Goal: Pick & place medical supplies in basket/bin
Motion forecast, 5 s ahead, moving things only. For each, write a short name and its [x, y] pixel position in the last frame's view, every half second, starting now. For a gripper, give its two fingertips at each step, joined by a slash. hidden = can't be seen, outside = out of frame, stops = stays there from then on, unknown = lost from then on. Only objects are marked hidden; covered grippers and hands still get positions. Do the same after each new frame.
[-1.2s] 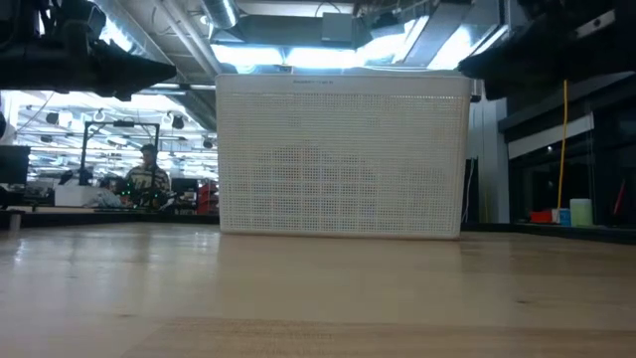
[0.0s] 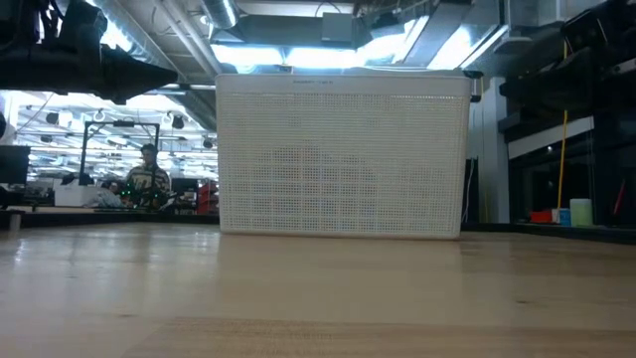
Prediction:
robot's right gripper: [505, 77]/[502, 78] [505, 77]/[502, 78] [510, 76]/[508, 78] [530, 55]/[527, 57] stops

